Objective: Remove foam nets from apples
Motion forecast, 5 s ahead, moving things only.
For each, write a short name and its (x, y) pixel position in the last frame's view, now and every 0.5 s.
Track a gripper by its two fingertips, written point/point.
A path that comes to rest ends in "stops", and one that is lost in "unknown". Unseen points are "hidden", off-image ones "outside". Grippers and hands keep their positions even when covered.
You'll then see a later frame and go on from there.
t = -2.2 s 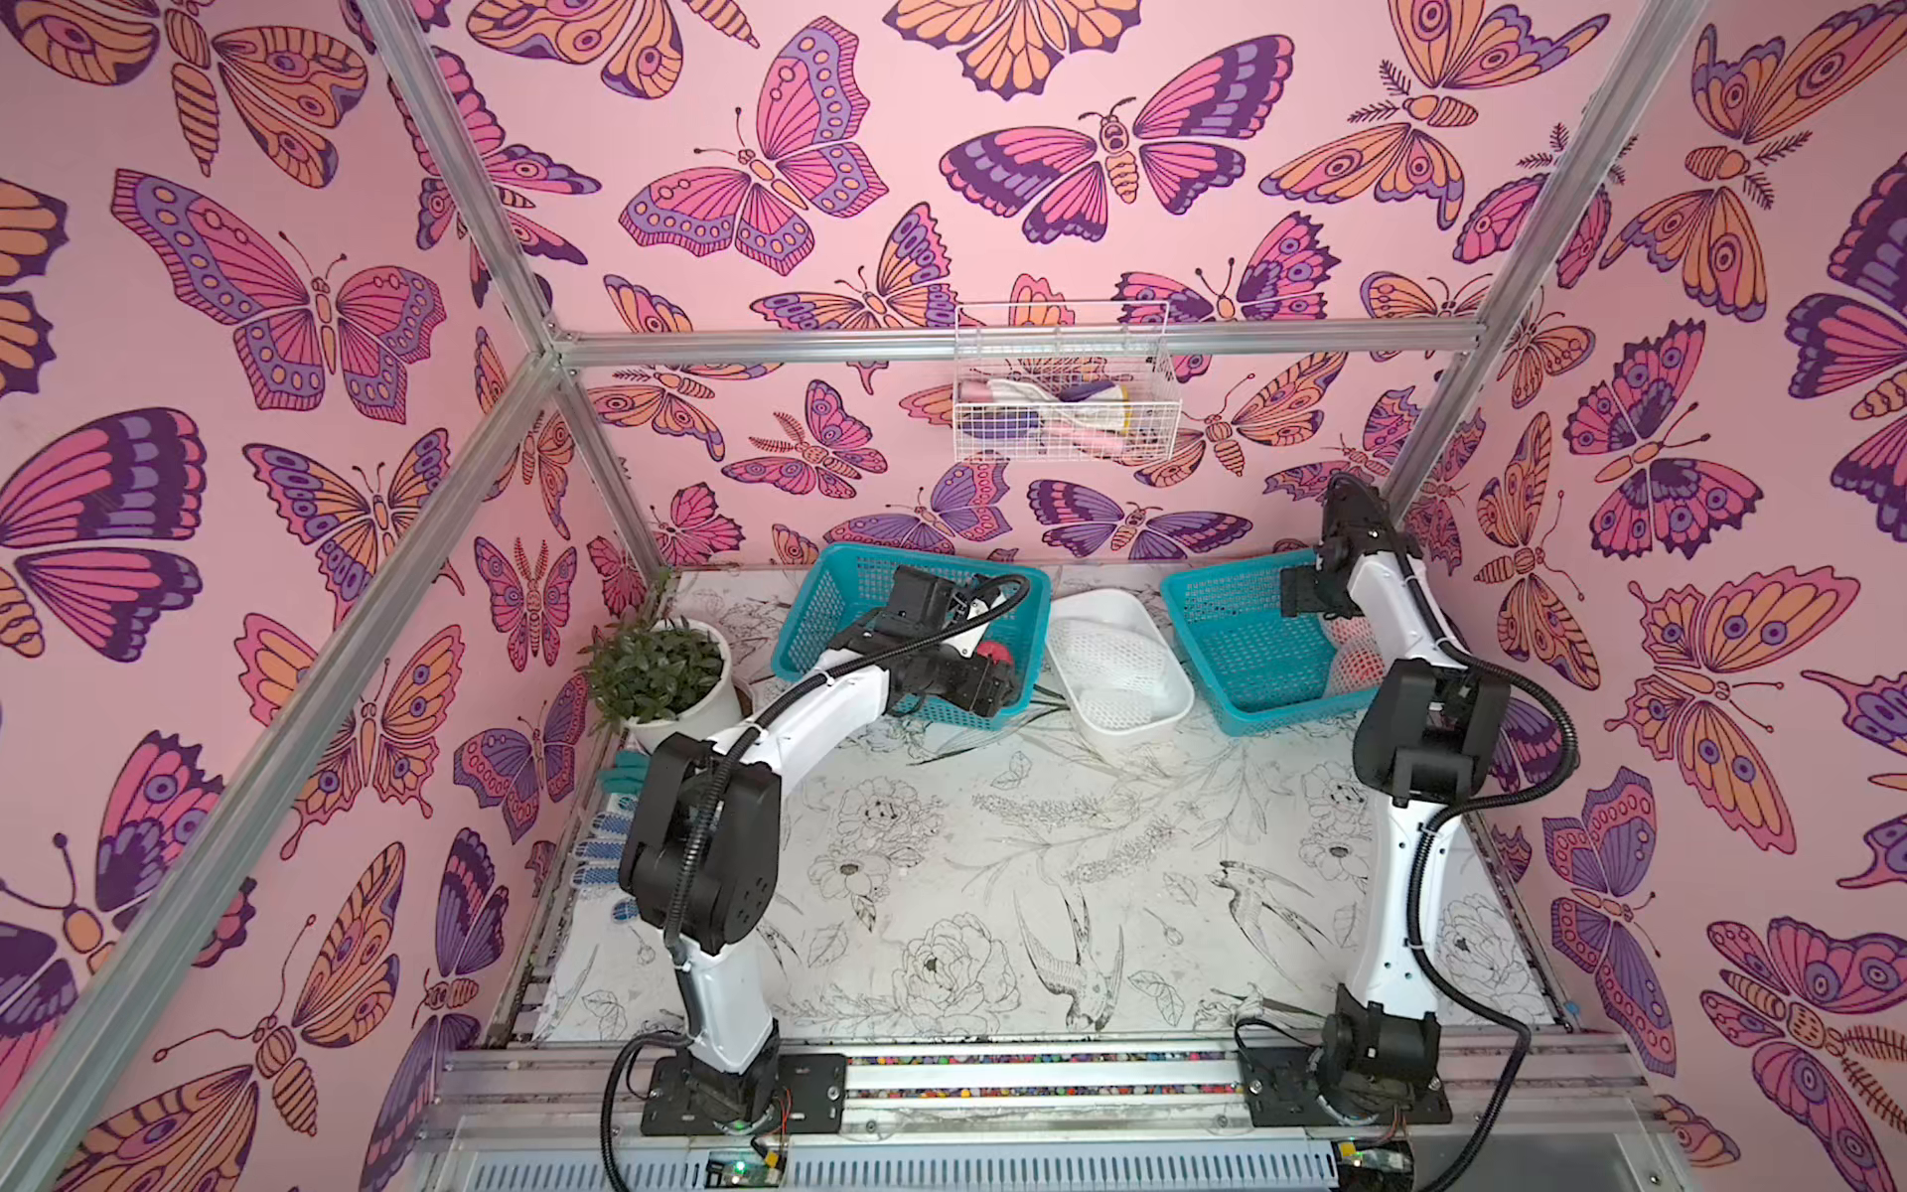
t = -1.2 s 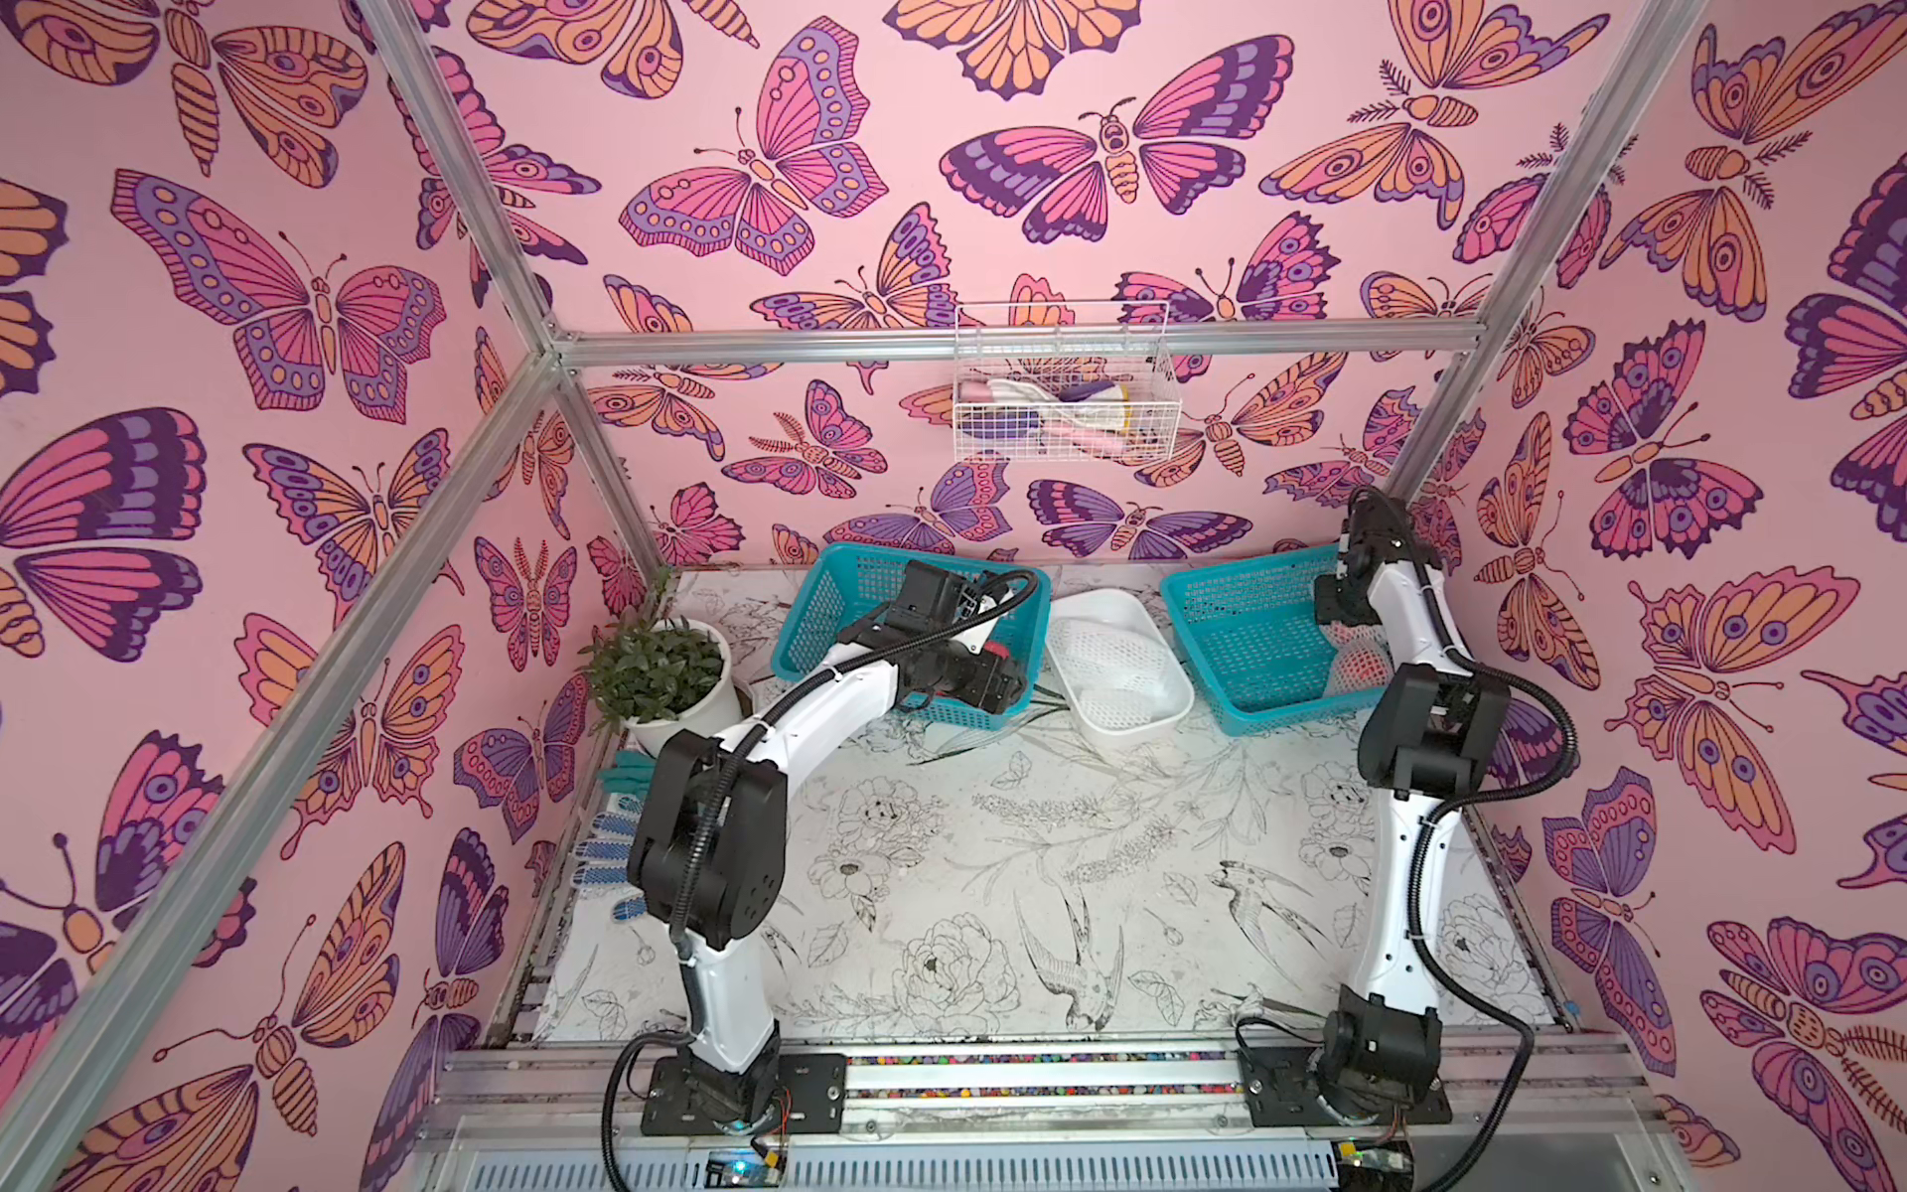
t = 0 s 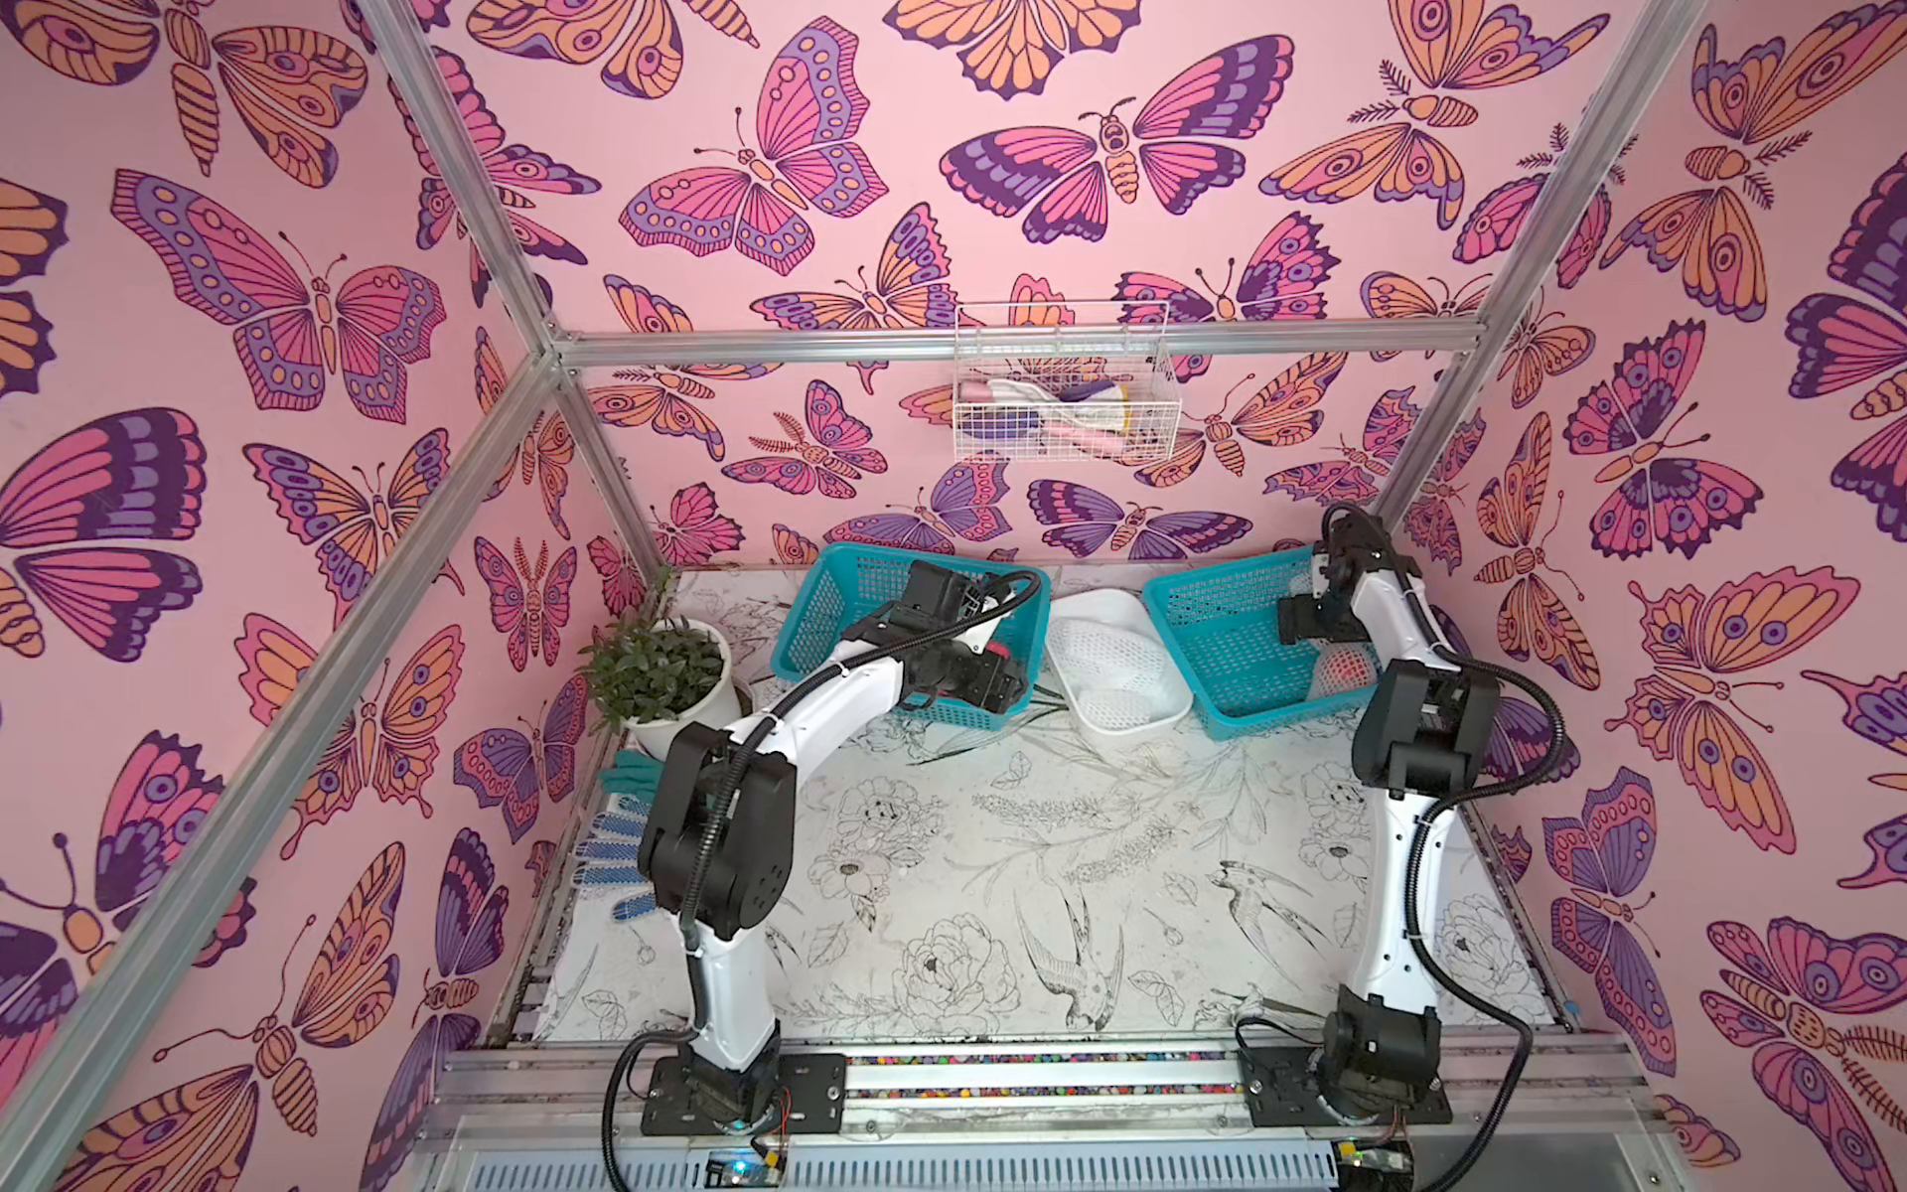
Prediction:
red apple: hidden hidden hidden hidden (1323, 554) (1291, 564) (1209, 606) (1133, 684) (1123, 702) (1117, 717) (1110, 735)
white foam net: hidden hidden (1316, 589) (1311, 584) (1317, 551) (1287, 561) (1209, 603) (1133, 681) (1123, 699) (1117, 714) (1110, 732)
apple in foam net: (1341, 668) (1343, 668) (1344, 668) (1344, 668) (1308, 647) (1243, 632) stops
robot's left gripper: (977, 666)/(1025, 687) (980, 664)/(1029, 686) (980, 666)/(1029, 689) (981, 657)/(1032, 681) (1001, 671)/(1052, 699) (1011, 656)/(1064, 685) (1035, 642)/(1090, 667) (1050, 693)/(1103, 725) (1068, 703)/(1104, 726) (1096, 720)/(1105, 725) (1100, 726)/(1102, 726)
robot's right gripper: (1294, 627)/(1358, 625) (1298, 614)/(1354, 612) (1300, 614)/(1340, 611) (1306, 606)/(1347, 603) (1310, 574)/(1353, 570) (1274, 588)/(1314, 584) (1189, 634)/(1225, 614) (1108, 720)/(1138, 692) (1096, 732)/(1126, 704) (1094, 743)/(1124, 716) (1086, 750)/(1121, 717)

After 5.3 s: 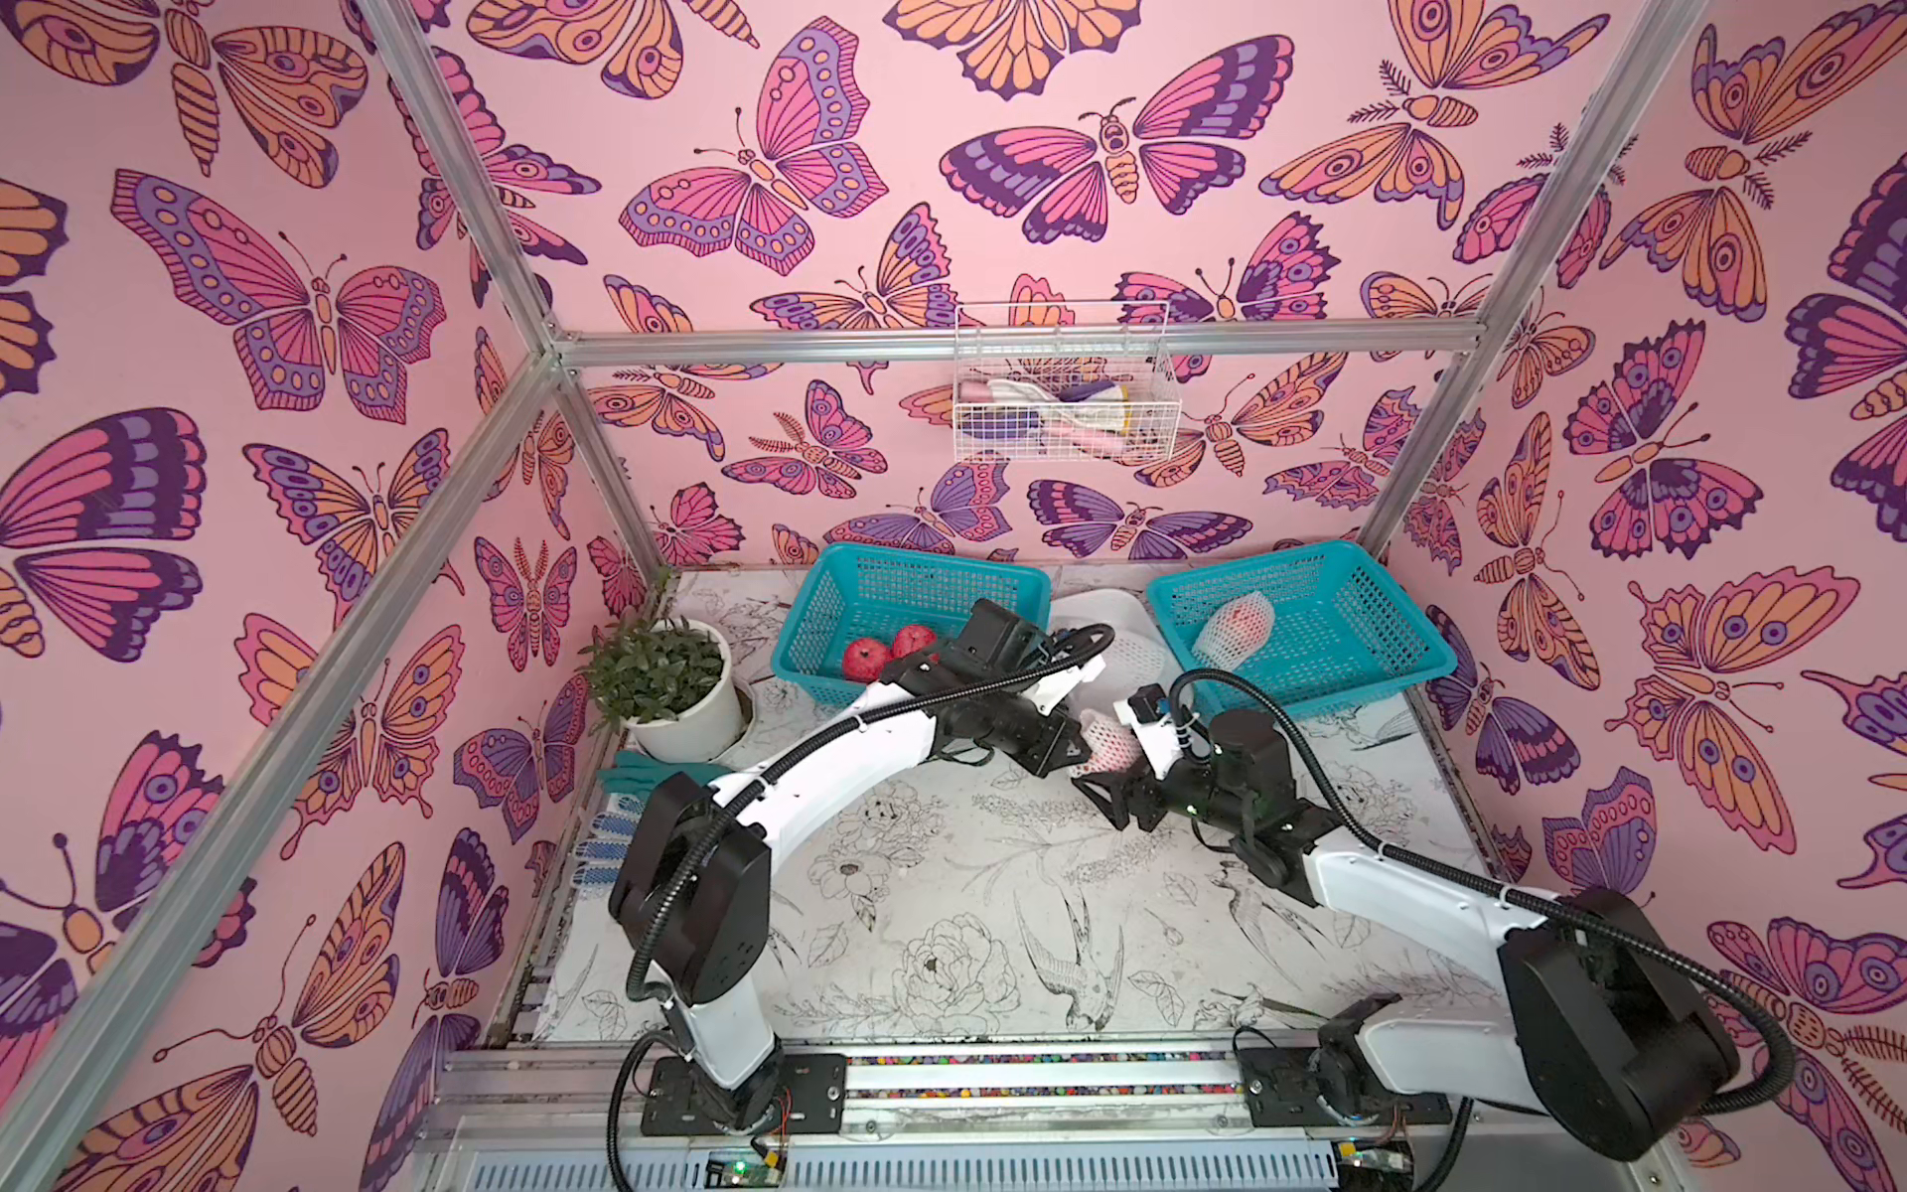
red apple: (1105, 745) (1088, 782) (1073, 816) stops
white foam net: (1105, 742) (1088, 777) (1073, 808) stops
robot's left gripper: (1087, 756)/(1088, 756) (1072, 781)/(1073, 782) stops
robot's right gripper: (1074, 776)/(1110, 737) (1061, 806)/(1097, 759) (1062, 826)/(1095, 774) (1055, 820)/(1079, 775) (1058, 817)/(1070, 792) (1059, 805)/(1066, 792) (1057, 817)/(1071, 789) (1054, 845)/(1086, 790) (1056, 823)/(1074, 793) (1060, 808)/(1069, 791) (1064, 794)/(1066, 790)

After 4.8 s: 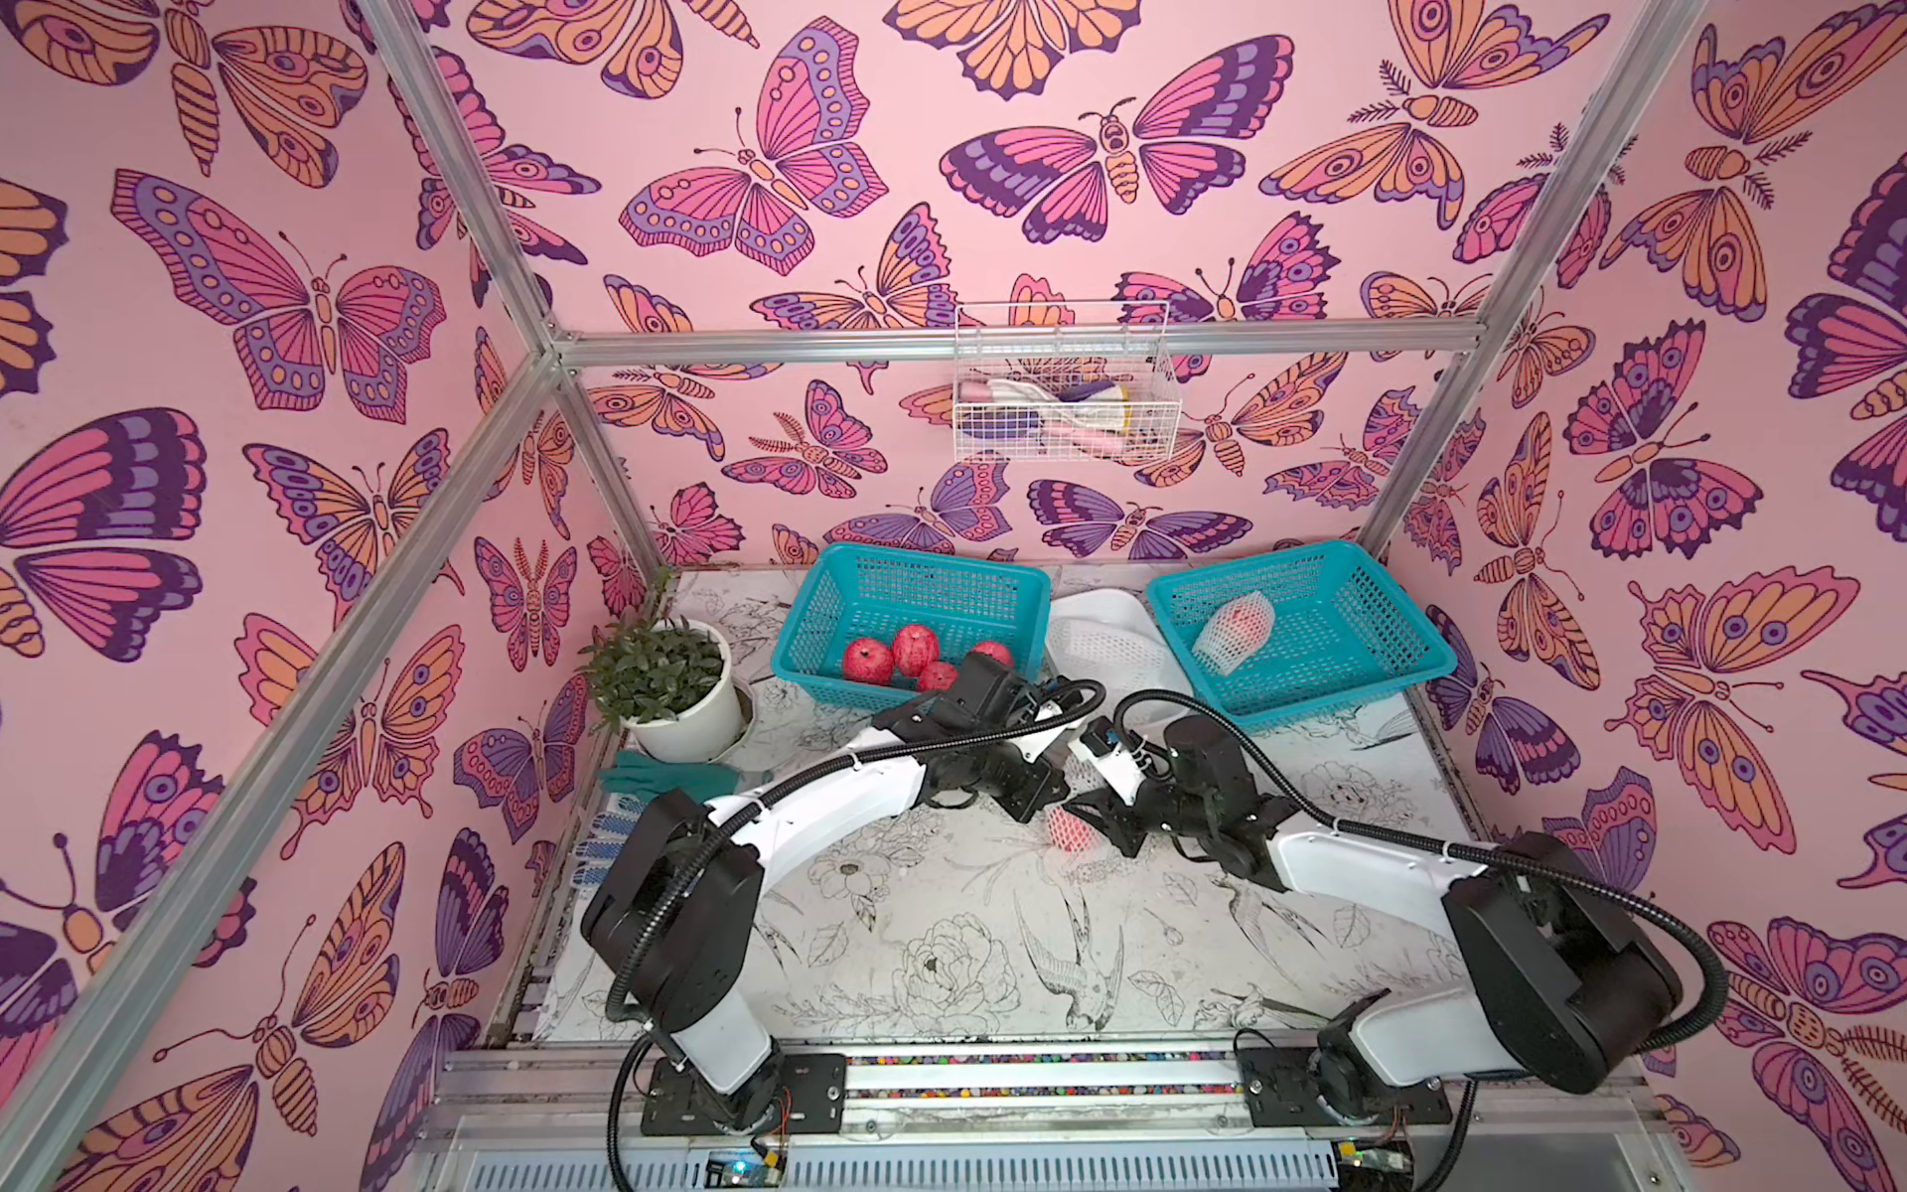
white foam net: (1070, 817) (1073, 811) (1075, 806) (1078, 797) (1075, 798) (1082, 736) (1086, 657) (1103, 654) (1112, 673) stops
robot's left gripper: (1065, 792)/(1066, 794) (1063, 784)/(1064, 786) (1058, 778)/(1064, 782) (1038, 762)/(1065, 785) (1032, 764)/(1060, 788) (1015, 740)/(1054, 772) stops
robot's right gripper: (1062, 800)/(1068, 789) (1065, 790)/(1066, 788) (1066, 786)/(1067, 785) (1068, 778)/(1070, 776) (1069, 779)/(1070, 778) (1078, 744)/(1079, 743) (1107, 628)/(1108, 626) (1128, 654)/(1130, 652) (1114, 680)/(1115, 679) (1105, 690)/(1106, 689) (1100, 704)/(1118, 686)

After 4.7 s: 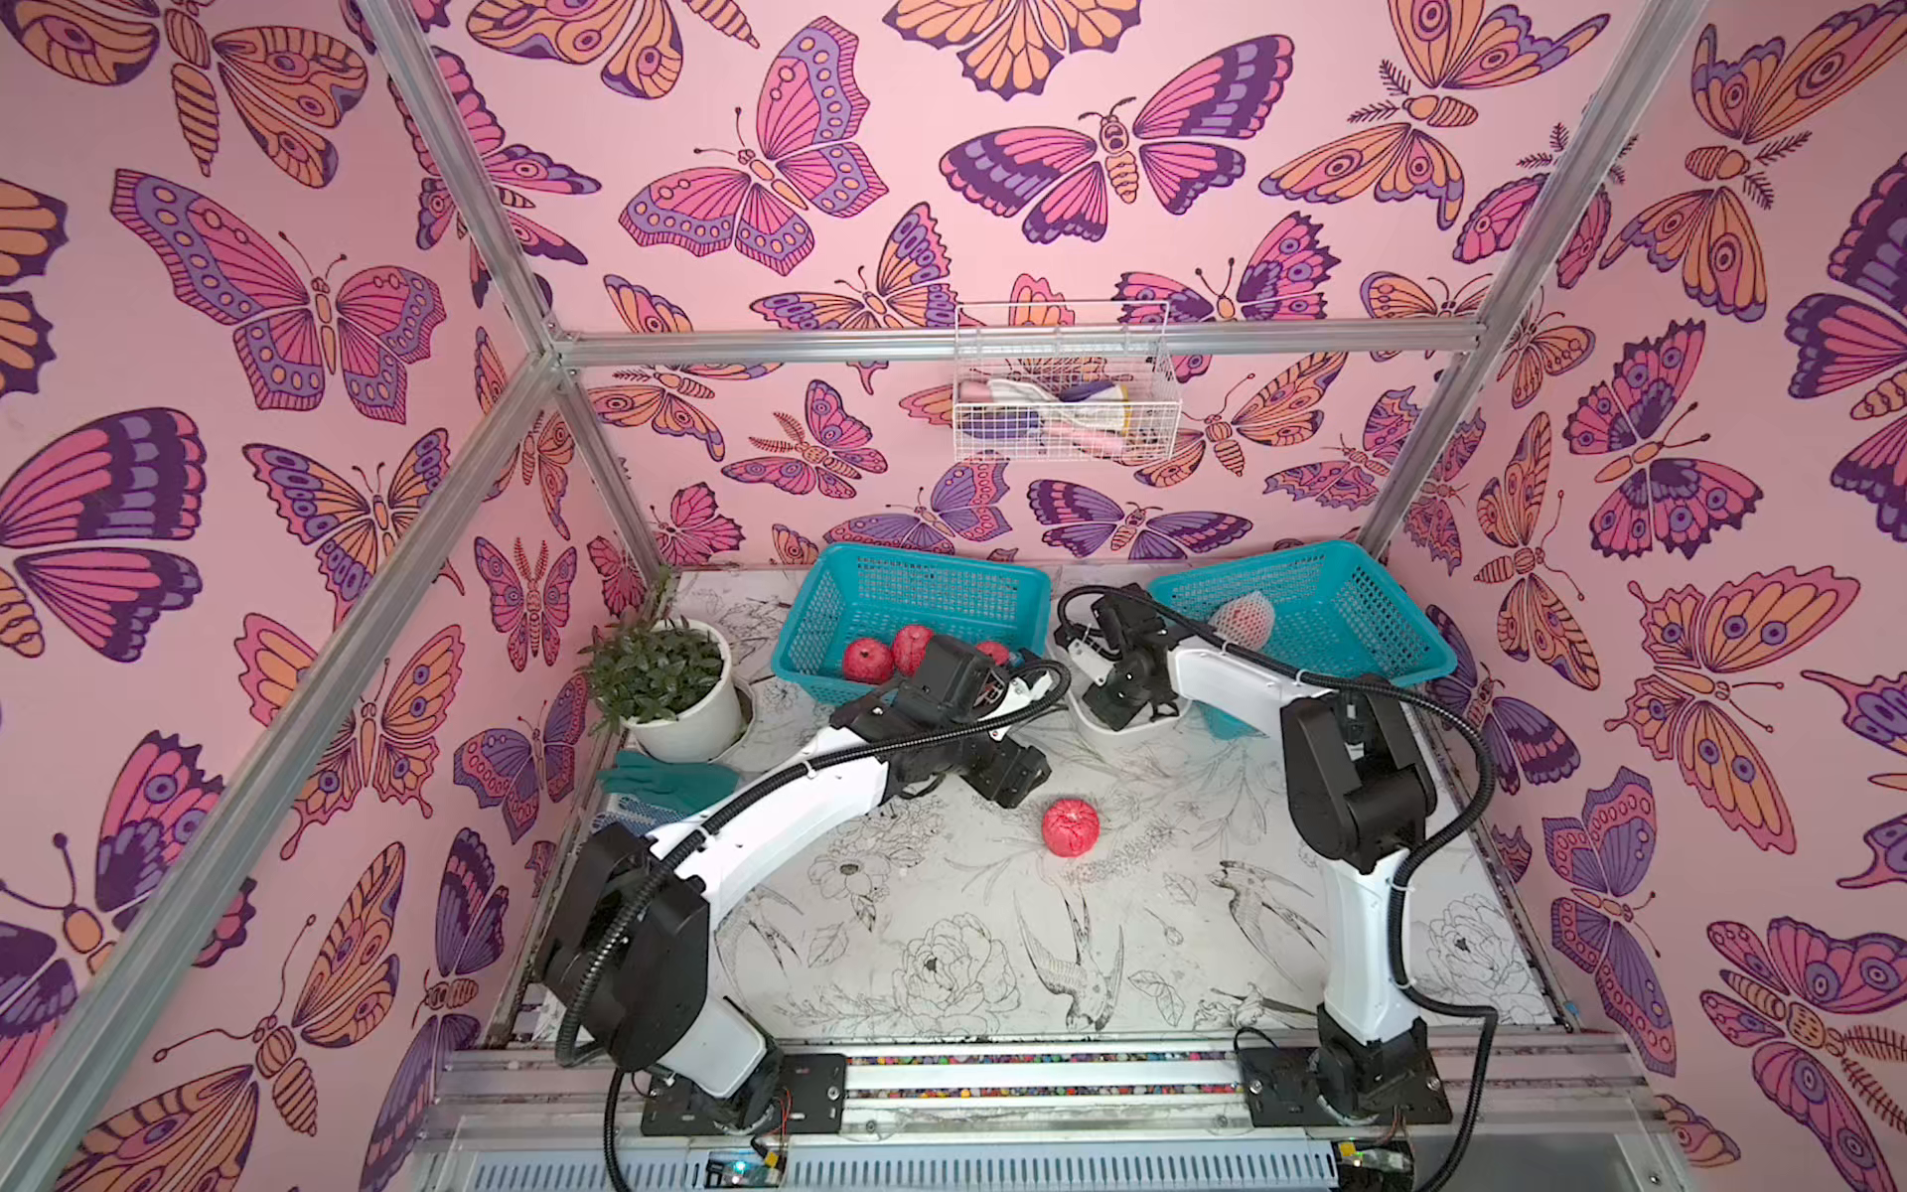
red apple: (1070, 825) (1070, 825) (1070, 825) (1070, 825) (1072, 825) (1073, 825) (1075, 831) (1057, 781) (1003, 651) (966, 621) (951, 627)
robot's left gripper: (1001, 738)/(1046, 774) (1003, 738)/(1047, 774) (1003, 743)/(1047, 779) (1023, 781)/(1069, 830) (1048, 802)/(1092, 855) (1048, 806)/(1088, 851) (1059, 813)/(1086, 845) (1053, 778)/(1080, 810) (964, 621)/(1000, 637) (940, 601)/(974, 611) (939, 625)/(973, 635)
robot's right gripper: (1100, 701)/(1108, 693) (1099, 701)/(1122, 677) (1096, 702)/(1130, 667) (1102, 691)/(1147, 648) (1188, 711)/(1259, 678) (1194, 723)/(1266, 693) (1189, 727)/(1259, 696) (1189, 724)/(1261, 695) (1188, 724)/(1260, 696) (1177, 718)/(1247, 691) (1195, 681)/(1270, 658)

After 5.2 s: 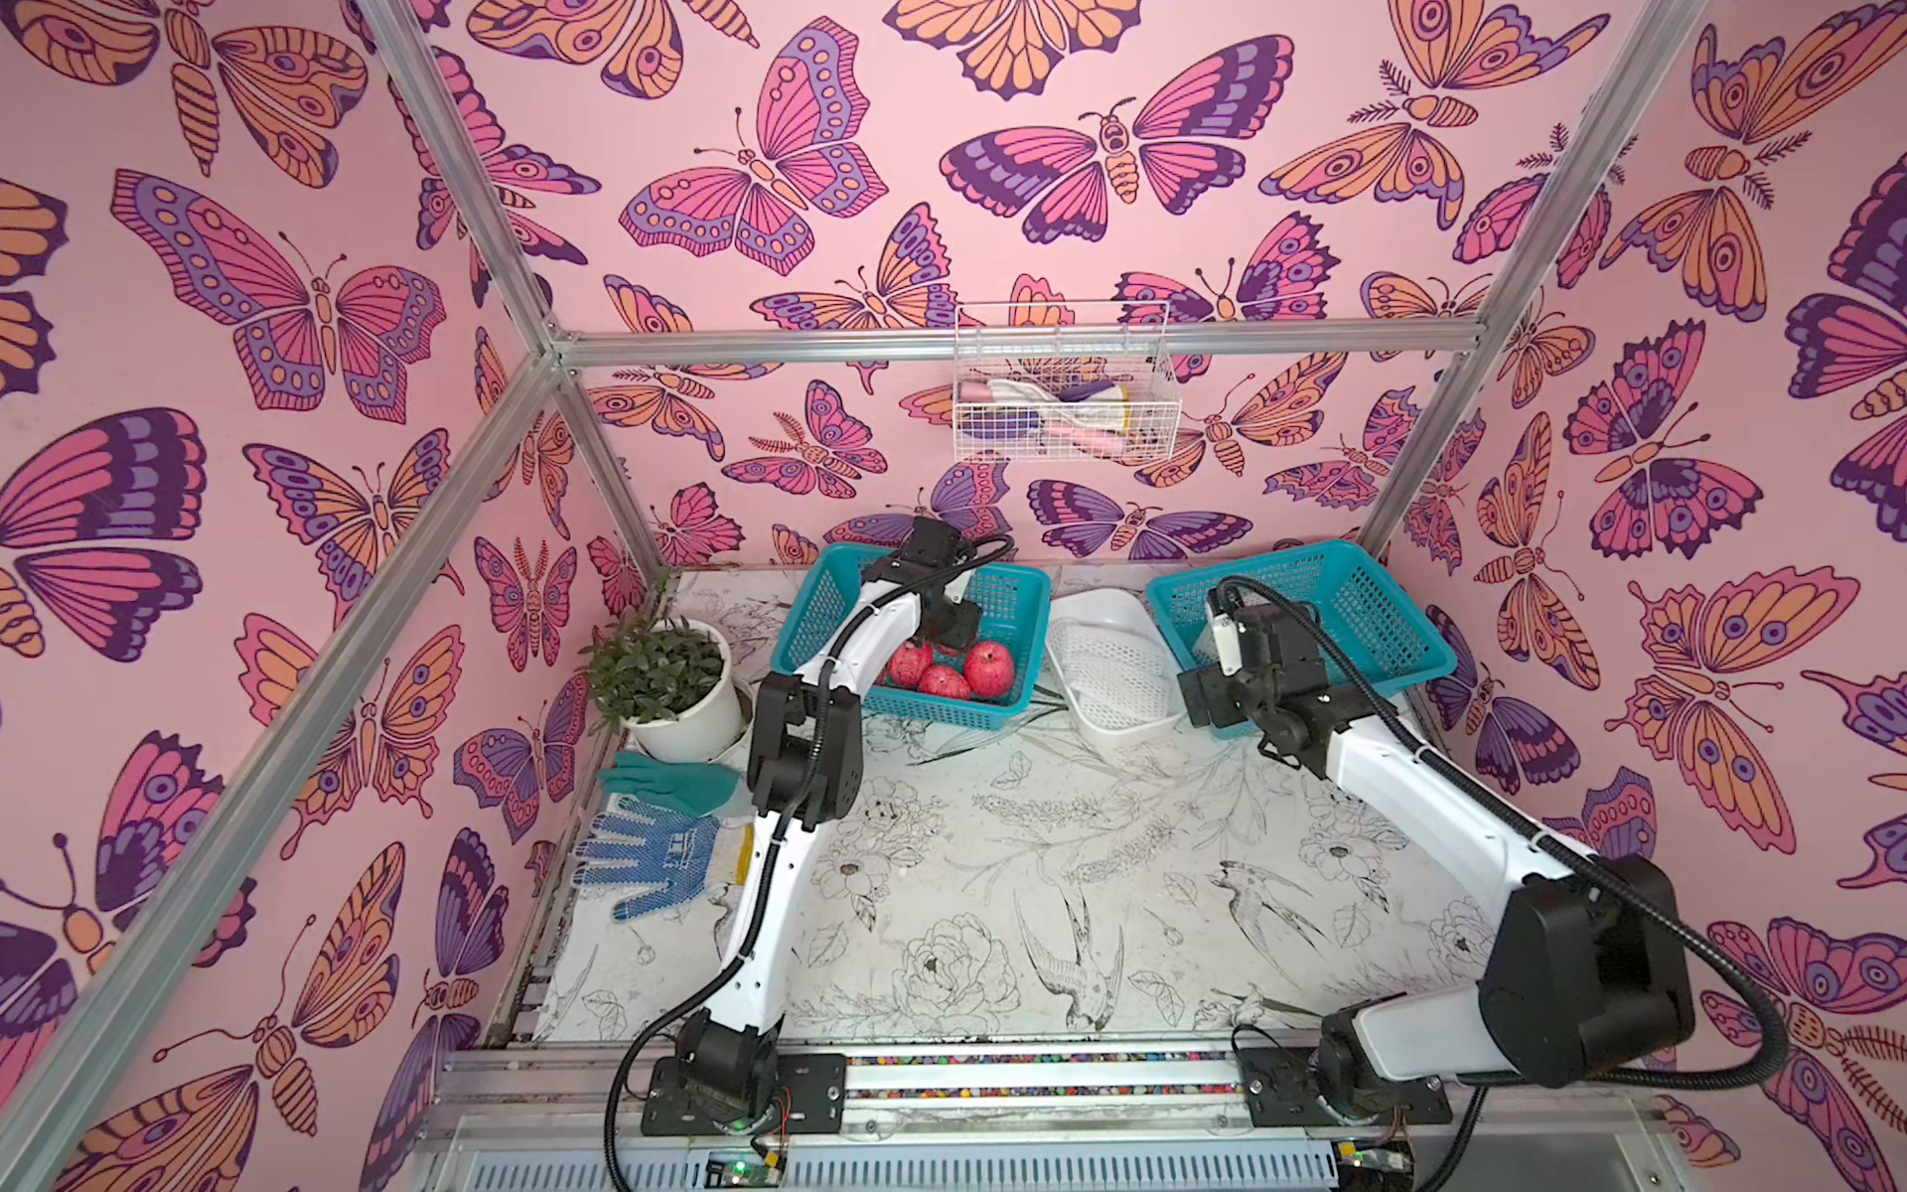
apple in foam net: (1234, 629) (1234, 629) (1234, 635) (1233, 635) (1232, 634) (1236, 632) (1234, 639) (1231, 648) (1228, 657) (1196, 681) (1179, 695)
robot's left gripper: (942, 625)/(975, 636) (926, 620)/(980, 638) (914, 593)/(974, 613) (912, 603)/(973, 624) (936, 620)/(996, 645) (948, 627)/(1007, 657) (991, 634)/(1047, 673) (1042, 653)/(1094, 690) (1104, 657)/(1135, 678) (1137, 688)/(1162, 705) (1139, 688)/(1163, 703)
robot's right gripper: (1194, 677)/(1269, 655) (1230, 632)/(1304, 632) (1230, 611)/(1297, 631) (1226, 601)/(1284, 631) (1223, 608)/(1275, 641) (1239, 604)/(1272, 630) (1256, 605)/(1286, 635) (1253, 610)/(1280, 642) (1243, 628)/(1267, 663) (1190, 657)/(1214, 691) (1179, 670)/(1201, 705)

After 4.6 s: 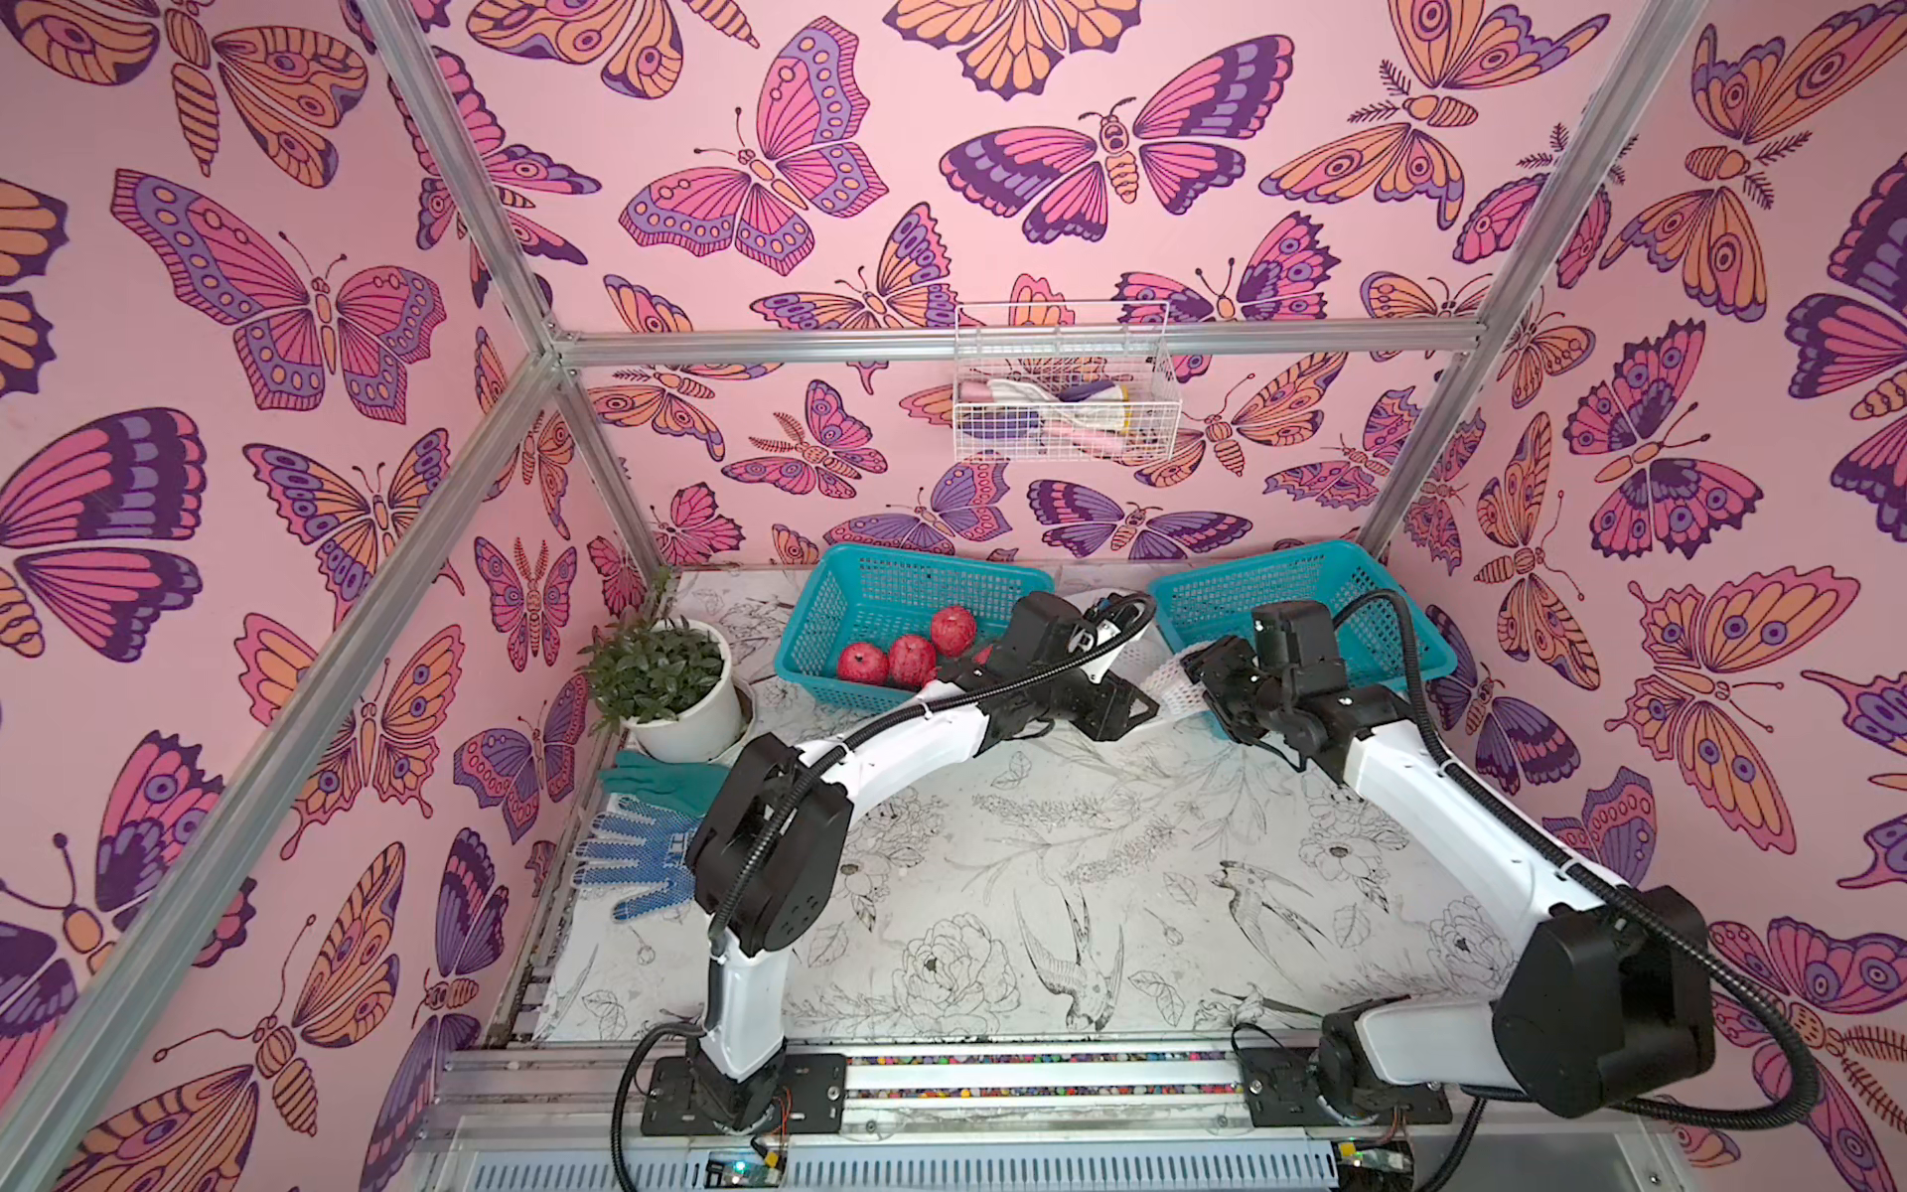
apple in foam net: (1186, 688) (1177, 697) (1173, 698) (1166, 703) (1153, 729) (1135, 777) (1113, 799) (1094, 803) (1083, 799) stops
robot's left gripper: (1134, 695)/(1158, 711) (1139, 690)/(1163, 706) (1140, 698)/(1156, 708) (1143, 711)/(1144, 712) (1128, 724)/(1129, 725) (1104, 781)/(1105, 781) (1098, 789)/(1099, 789) (1080, 794)/(1081, 795) (1064, 781)/(1065, 781) stops
robot's right gripper: (1189, 657)/(1212, 691) (1175, 674)/(1197, 709) (1172, 669)/(1192, 705) (1164, 669)/(1182, 705) (1143, 700)/(1160, 736) (1120, 751)/(1138, 794) (1108, 754)/(1130, 816) (1140, 746)/(1173, 804) (1132, 685)/(1178, 706) (1103, 776)/(1143, 743) (1073, 831)/(1104, 768)

